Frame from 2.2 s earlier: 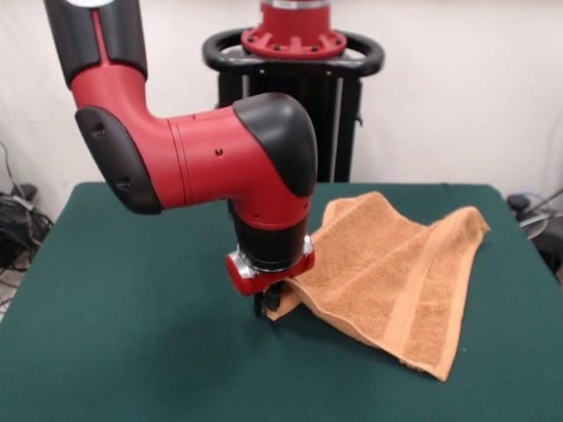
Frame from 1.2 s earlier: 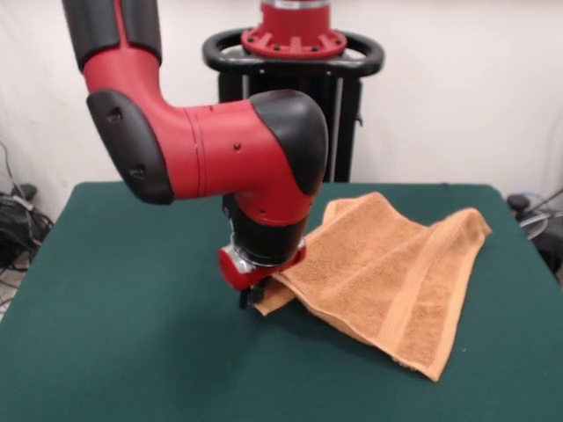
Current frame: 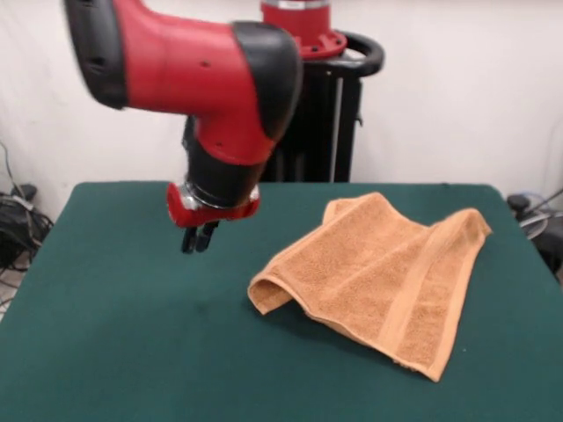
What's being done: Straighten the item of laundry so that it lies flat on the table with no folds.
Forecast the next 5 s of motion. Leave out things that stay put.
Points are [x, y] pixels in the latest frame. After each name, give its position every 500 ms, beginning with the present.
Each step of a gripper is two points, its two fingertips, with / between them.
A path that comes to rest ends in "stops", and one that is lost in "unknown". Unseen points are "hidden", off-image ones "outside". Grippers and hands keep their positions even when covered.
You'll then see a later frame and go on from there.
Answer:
gripper: [199, 247]/[199, 247] [206, 260]/[206, 260] [256, 295]/[256, 295] [292, 302]/[292, 302] [308, 302]/[308, 302] [317, 293]/[317, 293] [313, 294]/[313, 294] [288, 289]/[288, 289] [253, 281]/[253, 281] [247, 286]/[247, 286] [247, 286]/[247, 286]

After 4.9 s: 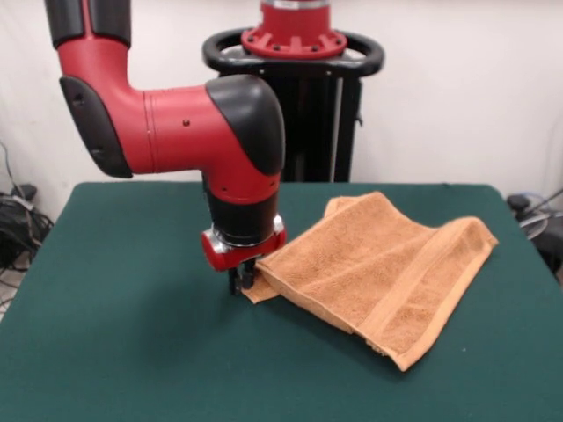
orange towel: [376, 273] [376, 273] [378, 273] [378, 272] [380, 270] [381, 266] [377, 265] [367, 262] [361, 259] [356, 259] [344, 247]
gripper: [247, 286]/[247, 286] [248, 286]/[248, 286] [266, 275]/[243, 287] [266, 275]/[243, 287] [278, 258]/[256, 271] [270, 245]/[270, 245] [268, 242]/[268, 242] [250, 220]/[250, 220] [255, 206]/[255, 206] [252, 201]/[252, 201] [253, 173]/[253, 173]

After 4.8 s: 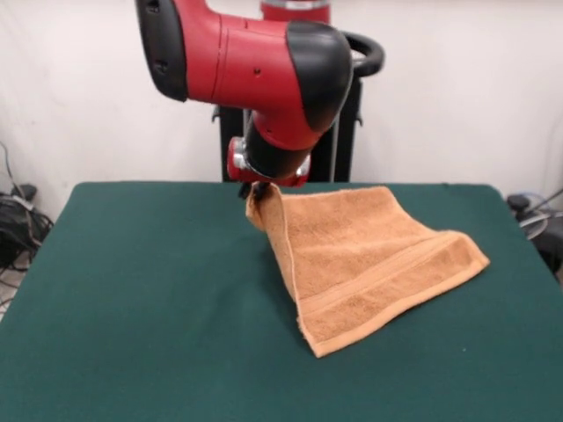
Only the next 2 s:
orange towel: [352, 256] [337, 239] [316, 206] [302, 188] [296, 184]
gripper: [252, 194]/[252, 194] [259, 142]/[259, 142] [275, 90]/[275, 90] [275, 73]/[275, 73] [272, 72]/[272, 72]

